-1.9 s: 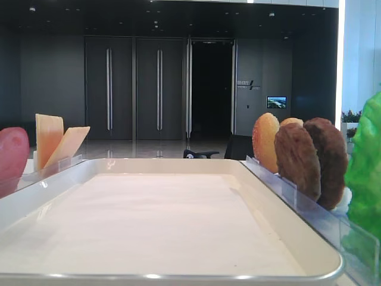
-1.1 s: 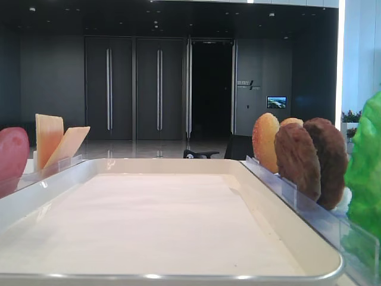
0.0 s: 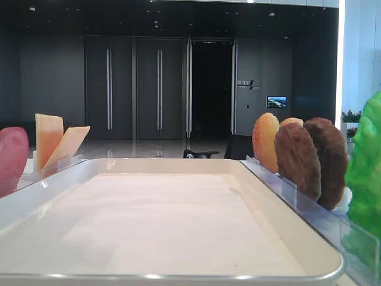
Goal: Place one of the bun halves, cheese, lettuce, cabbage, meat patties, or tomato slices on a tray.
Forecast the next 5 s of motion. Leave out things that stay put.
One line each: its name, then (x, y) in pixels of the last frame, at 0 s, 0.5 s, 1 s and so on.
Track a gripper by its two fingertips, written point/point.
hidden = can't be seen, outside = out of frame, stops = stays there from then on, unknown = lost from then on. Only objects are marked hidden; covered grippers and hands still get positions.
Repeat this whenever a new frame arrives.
toasted bottom bun half: hidden hidden hidden hidden hidden hidden hidden (21, 31) (90, 33) (106, 114) (131, 146)
black robot gripper: outside outside outside outside outside outside outside outside outside (97, 76)/(67, 92) (119, 110)/(93, 127)

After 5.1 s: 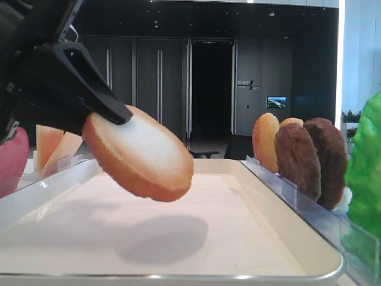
toasted bottom bun half: (138, 153) (145, 169) (135, 182) (125, 196) (112, 228) (111, 232) stops
black robot gripper: (124, 119)/(99, 136) (132, 133)/(106, 152) (128, 129)/(89, 163) (123, 124)/(72, 175) (112, 109)/(55, 164) (84, 28)/(30, 70) outside outside outside outside outside

